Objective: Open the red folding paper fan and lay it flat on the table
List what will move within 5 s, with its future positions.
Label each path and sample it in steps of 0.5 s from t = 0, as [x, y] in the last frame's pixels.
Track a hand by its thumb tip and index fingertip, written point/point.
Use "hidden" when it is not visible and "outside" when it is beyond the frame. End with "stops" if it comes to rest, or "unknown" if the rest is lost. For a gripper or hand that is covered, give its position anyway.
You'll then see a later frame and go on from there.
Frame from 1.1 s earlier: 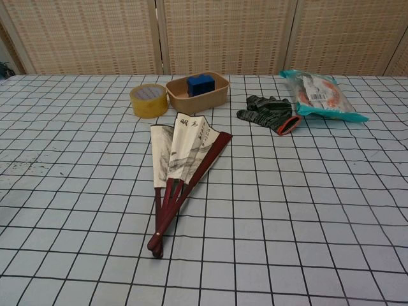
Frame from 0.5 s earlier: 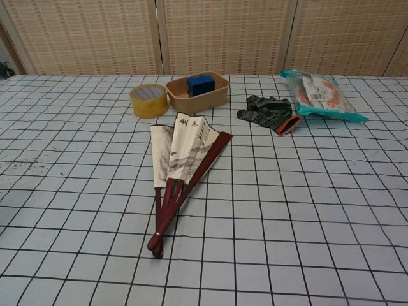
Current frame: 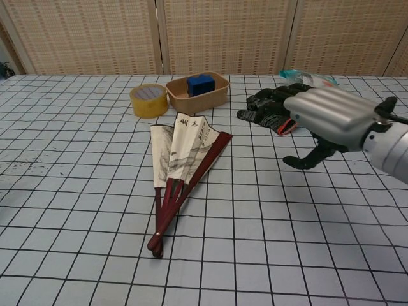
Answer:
red folding paper fan: [184, 168] [183, 168] [183, 169] [182, 171] [170, 164] [142, 139] [105, 112] [87, 116] [79, 105] [81, 100] [104, 91]
left robot hand: outside outside outside outside outside outside [36, 105]/[14, 91] [65, 115]/[42, 106] [73, 110]/[48, 103] [68, 101]/[46, 97] [66, 102]/[41, 95]
right robot hand: [284, 160]/[258, 119] [228, 173]/[203, 144] [203, 184]/[189, 166] [193, 182]/[193, 174] [180, 167]/[182, 158] [151, 136]/[158, 130] [113, 107]/[122, 101] [75, 102]/[85, 94] [71, 89]/[82, 80] [82, 78]/[95, 70] [124, 53]/[136, 44]

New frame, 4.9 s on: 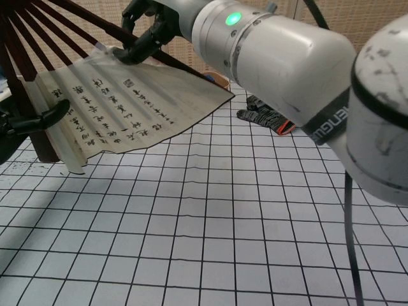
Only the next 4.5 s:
red folding paper fan: [99, 91] [121, 91] [136, 97] [151, 91] [163, 86] [182, 98] [198, 156] [241, 187] [287, 197] [295, 208]
left robot hand: [68, 103]/[42, 96] [59, 99]/[36, 92] [57, 103]/[38, 92] [53, 109]/[37, 88] [46, 109]/[33, 82] [33, 120]/[28, 88] [37, 159]/[36, 117] [22, 180]/[37, 126] [0, 178]/[11, 122] outside
right robot hand: [115, 53]/[127, 44] [163, 55]/[174, 47] [189, 58]/[200, 47] [207, 35]/[217, 21] [224, 23]/[234, 9] [248, 55]/[263, 42] [312, 156]/[326, 146] [360, 203]/[369, 191] [407, 214]/[407, 194] outside

